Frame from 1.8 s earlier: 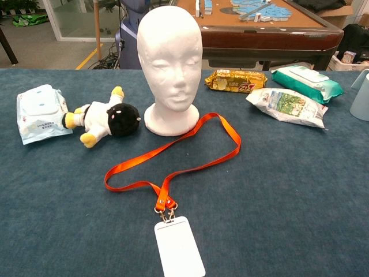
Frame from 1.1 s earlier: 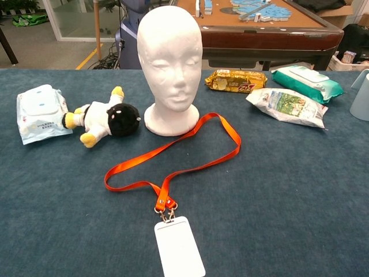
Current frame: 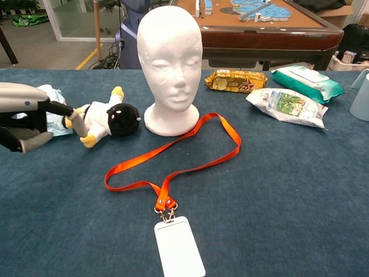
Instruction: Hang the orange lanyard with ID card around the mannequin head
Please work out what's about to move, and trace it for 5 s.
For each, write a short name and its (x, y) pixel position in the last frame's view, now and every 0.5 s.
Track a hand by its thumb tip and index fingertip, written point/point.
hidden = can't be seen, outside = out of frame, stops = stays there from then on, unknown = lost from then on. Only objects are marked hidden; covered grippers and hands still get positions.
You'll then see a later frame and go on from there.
orange lanyard with ID card: (174, 199) (174, 199) (174, 199) (173, 199) (156, 202) (150, 203) stops
left robot hand: (52, 134)/(85, 136) (99, 156)/(127, 159) (107, 170)/(132, 173) (89, 172)/(113, 175) (47, 168)/(76, 168) (35, 165)/(68, 163) (39, 159)/(74, 156) (37, 153)/(74, 150) (35, 153)/(72, 149) (35, 155)/(73, 151) (34, 157)/(72, 153)
right robot hand: outside outside outside outside outside (359, 124)/(318, 91) (311, 133)/(271, 120) (258, 149)/(226, 150) (242, 162)/(216, 164) (248, 165)/(222, 167) (245, 164)/(220, 166)

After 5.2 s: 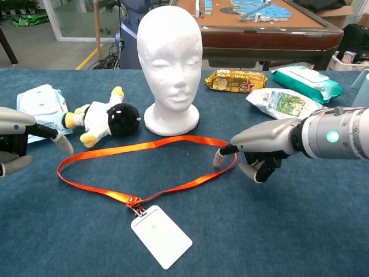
left robot hand: (33, 158)/(72, 154) (40, 158)/(77, 154) (42, 157)/(78, 153) (42, 152)/(78, 144) (71, 158)/(96, 137) (101, 160)/(118, 142) (112, 158)/(125, 143) (103, 159)/(114, 146) (104, 163)/(110, 152) (114, 161)/(113, 154) (110, 161)/(110, 156)
right robot hand: (240, 164)/(216, 166) (262, 183)/(233, 184) (280, 174)/(244, 169) (274, 156)/(243, 136) (329, 125)/(297, 91) (368, 107)/(334, 70) (368, 110)/(335, 74) (368, 112)/(337, 76) (368, 114)/(334, 78) (368, 116)/(338, 79) (368, 117)/(341, 81)

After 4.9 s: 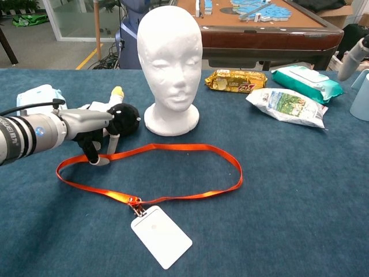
left robot hand: (110, 161)/(110, 155) (110, 161)/(109, 158) (111, 162)/(110, 159) (108, 165)/(107, 162) (110, 166)/(109, 163) (113, 167)/(112, 164) (114, 168)/(113, 165) (113, 168)/(113, 166) (112, 168)/(111, 166) (110, 169)/(110, 167) (116, 158)/(115, 155)
right robot hand: (368, 117)/(341, 80) (368, 118)/(342, 82) (368, 123)/(337, 91) (327, 135)/(313, 113) (283, 144)/(277, 129) (251, 155)/(253, 140) (234, 156)/(236, 143) (223, 158)/(227, 145) (218, 156)/(224, 149) (219, 155)/(224, 151) (220, 149)/(225, 145)

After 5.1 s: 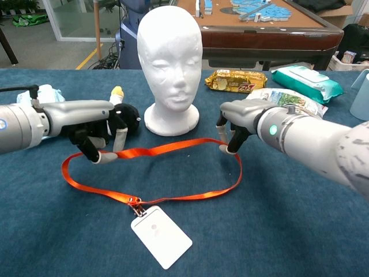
orange lanyard with ID card: (155, 204) (165, 176) (182, 139) (190, 110) (191, 97) (189, 95) (188, 89) (187, 88) (187, 91) (193, 130) (193, 130)
left robot hand: (118, 156)/(116, 152) (121, 91)/(120, 87) (116, 32)/(116, 27) (113, 1)/(115, 0) (117, 1)/(118, 0) (126, 5)/(126, 1) (128, 5)/(128, 1) (129, 8)/(130, 3) (131, 17)/(133, 9) outside outside
right robot hand: (220, 147)/(225, 143) (238, 97)/(243, 92) (261, 28)/(266, 23) (269, 0)/(273, 0) (264, 0)/(267, 0) (251, 0)/(254, 0) (246, 0)/(248, 0) (239, 2)/(242, 0) (242, 6)/(244, 1) (241, 3)/(239, 22) (253, 8)/(248, 0)

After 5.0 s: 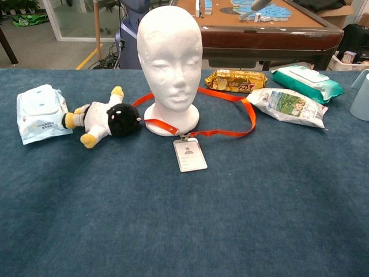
right robot hand: (253, 8)/(248, 0) (299, 13)/(295, 0) (347, 39)/(340, 4) (362, 86)/(329, 36) (321, 144)/(282, 100) (271, 146)/(243, 130) (238, 145)/(216, 141) (219, 144)/(202, 141) (215, 150)/(199, 149) (217, 161)/(197, 158) (213, 138)/(196, 134)

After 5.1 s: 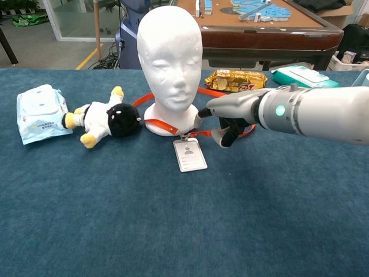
orange lanyard with ID card: (193, 130) (193, 133) (191, 146) stops
right robot hand: (212, 132)/(195, 128) (204, 144)/(190, 135) (213, 159)/(194, 152) (236, 156)/(212, 152) (238, 181)/(213, 177) (230, 190)/(205, 186) (233, 190)/(208, 186) (236, 193)/(210, 189) (227, 192)/(199, 186) (297, 134)/(262, 121) outside

